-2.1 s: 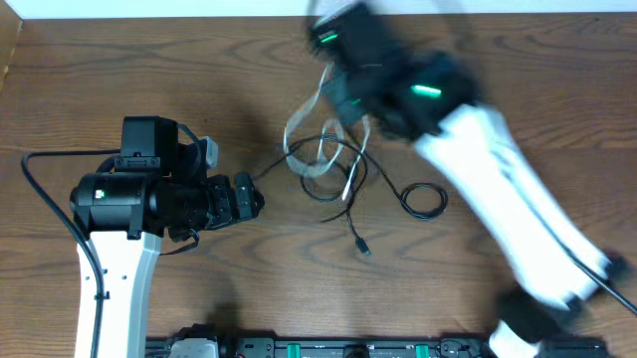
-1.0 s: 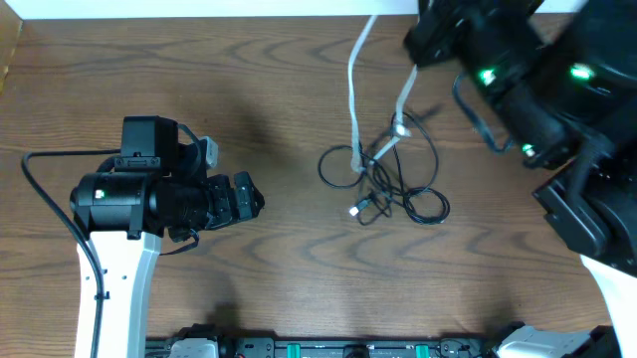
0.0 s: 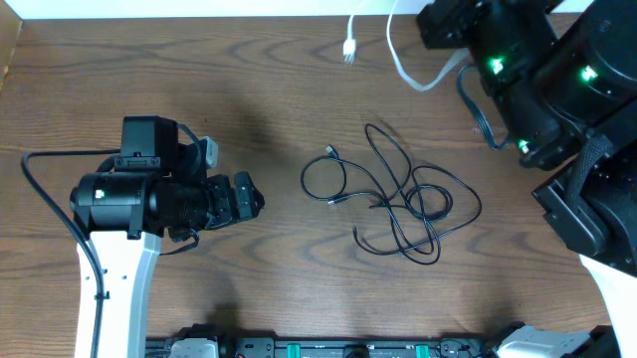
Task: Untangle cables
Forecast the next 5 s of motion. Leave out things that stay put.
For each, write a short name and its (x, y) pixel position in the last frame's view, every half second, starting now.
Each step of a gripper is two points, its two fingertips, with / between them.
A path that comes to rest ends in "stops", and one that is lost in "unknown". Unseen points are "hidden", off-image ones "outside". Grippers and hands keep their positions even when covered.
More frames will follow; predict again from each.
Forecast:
white cable: (396, 45) (327, 84) (353, 81) (478, 89) (539, 87) (425, 65) (321, 67) (280, 68) stops
robot's left gripper: (209, 214)/(258, 202) (209, 214)/(258, 202) (209, 214)/(258, 202) (209, 214)/(258, 202) (209, 214)/(258, 202) (209, 214)/(258, 202) (209, 214)/(258, 202) (209, 214)/(258, 202) (210, 207)/(258, 193) (230, 114)/(275, 99) (240, 56)/(287, 57)
robot's right gripper: outside outside outside outside outside outside (254, 30)/(263, 29) (387, 42)/(444, 50) (516, 64)/(581, 81) stops

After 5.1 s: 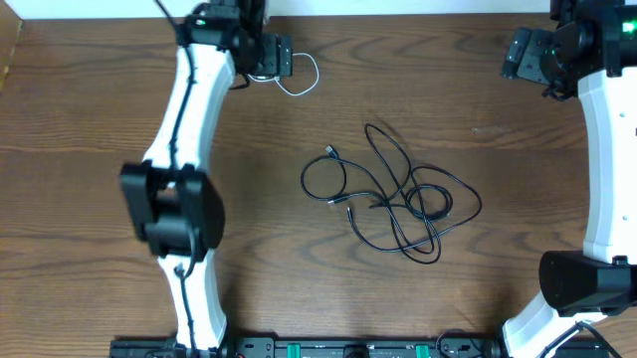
white cable: (280, 68) (280, 68) (271, 71) (128, 97) (60, 139) (56, 165) (47, 175) (40, 183) stops
robot's left gripper: (244, 62)/(289, 63) (265, 83)/(284, 83) (258, 83)/(259, 83) (93, 49)/(94, 48) outside outside outside outside/(3, 159) (24, 168)/(34, 151) (125, 125)/(147, 109) (256, 132)/(290, 128)

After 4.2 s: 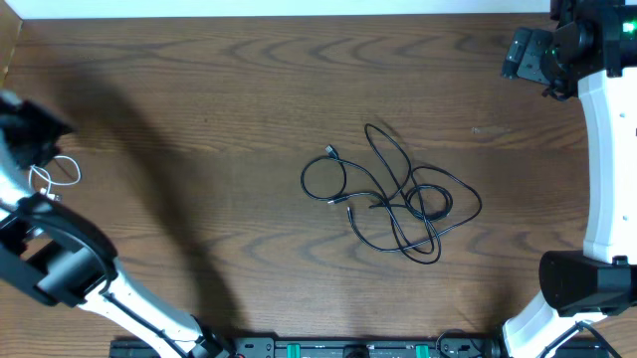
long coiled black cable: (400, 194) (400, 194) (400, 194) (400, 194) (400, 194) (400, 194) (401, 193) (406, 188) (403, 190) (390, 190) (375, 186)
short black cable: (390, 199) (390, 199) (390, 199) (390, 199) (390, 199) (390, 199) (390, 199) (391, 192) (386, 204) (372, 212) (355, 213)
robot's left gripper: (64, 149)/(78, 132) (186, 119)/(216, 106) (298, 168)/(333, 172) (345, 194)/(375, 208) (359, 163)/(394, 195) (359, 176)/(393, 208) (381, 200)/(398, 220) (392, 194)/(394, 195) (397, 147)/(399, 149) (388, 150)/(390, 152) (348, 120)/(350, 121)
robot's right gripper: (520, 64)/(585, 81) (520, 64)/(585, 81) (520, 64)/(585, 81) (520, 64)/(585, 81) (520, 64)/(585, 81) (520, 64)/(585, 81) (520, 64)/(585, 81) (520, 64)/(585, 81) (520, 64)/(585, 81) (514, 47)/(577, 66) (430, 100)/(481, 112)

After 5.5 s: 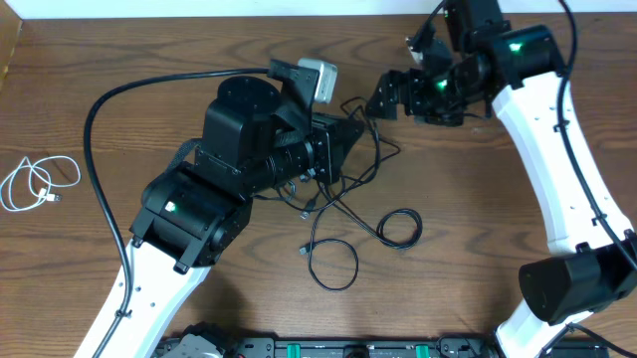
long coiled black cable: (364, 184) (369, 193) (370, 198) (367, 197) (364, 194) (365, 194) (367, 197) (336, 204) (305, 214) (341, 227) (347, 231)
short black cable: (343, 214) (356, 222) (358, 229) (355, 226) (352, 219) (354, 222) (356, 229) (315, 226) (274, 216) (340, 217) (363, 233)
robot's left gripper: (357, 122)/(359, 122) (370, 135)/(372, 136) (360, 134)/(362, 135) (333, 119)/(335, 120) (349, 126)/(351, 127) (368, 130)/(369, 131) (367, 127)/(369, 128) (260, 129)/(262, 128) (264, 127)/(266, 127) (350, 166)/(351, 167) (342, 151)/(344, 152)
robot's right gripper: (366, 108)/(410, 115) (368, 104)/(406, 118) (371, 136)/(405, 147) (404, 119)/(448, 140) (379, 117)/(421, 138) (377, 130)/(413, 145) (389, 159)/(398, 163) (507, 125)/(507, 125) (452, 106)/(475, 116) (379, 111)/(425, 119) (392, 144)/(434, 152)

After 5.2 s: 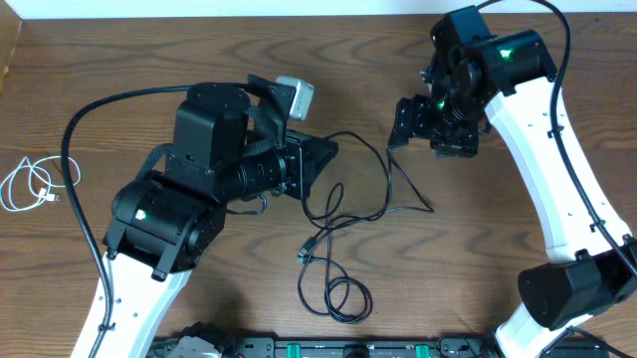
long coiled black cable: (344, 228) (342, 226) (344, 228) (340, 214) (338, 164) (297, 194) (298, 186) (299, 178) (299, 172) stops
short black cable: (360, 227) (358, 226) (361, 229) (386, 199) (513, 119) (612, 167) (557, 149) (501, 137) (446, 148) (396, 156) (367, 170)
robot's left gripper: (330, 141)/(332, 141) (325, 137)/(327, 137) (325, 136)/(327, 137) (262, 155)/(264, 154) (189, 158)/(191, 157) (187, 160)/(189, 158) (269, 157)/(271, 157) (251, 163)/(297, 164) (276, 163)/(317, 171) (314, 157)/(352, 181) (325, 151)/(345, 163)
robot's right gripper: (391, 142)/(434, 151) (369, 137)/(406, 147) (383, 161)/(390, 164) (447, 125)/(447, 125) outside outside (575, 46)/(575, 46) (520, 53)/(520, 53) (414, 73)/(414, 73) (346, 92)/(346, 92) (319, 105)/(319, 105)

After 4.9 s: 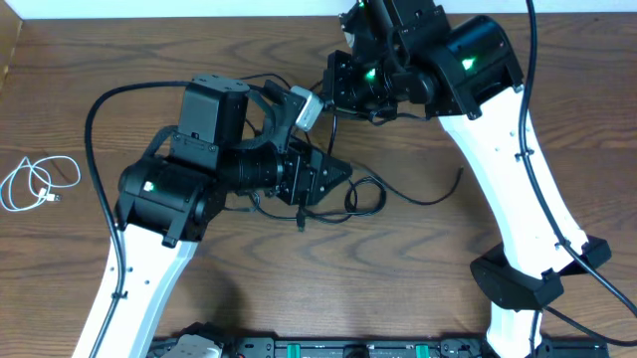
short black cable: (366, 169) (368, 172) (370, 175) (375, 178) (379, 183) (383, 184) (383, 184) (378, 189) (353, 195) (334, 200) (323, 204)
robot's left gripper: (321, 151)/(348, 166) (334, 154)/(336, 155) (335, 158)/(336, 159) (338, 158)/(339, 158) (358, 173)/(359, 174) (363, 174)/(364, 175) (361, 171)/(362, 173) (359, 152)/(360, 153) (321, 146)/(323, 147) (252, 176)/(254, 176) (198, 176)/(252, 167)
robot's right gripper: (318, 104)/(318, 104) (321, 108)/(321, 108) (333, 94)/(389, 104) (352, 88)/(412, 100) (363, 79)/(420, 95) (342, 96)/(388, 111) (324, 114)/(356, 128) (314, 120)/(338, 131) (349, 111)/(381, 117) (370, 112)/(407, 115) (371, 125)/(412, 128)

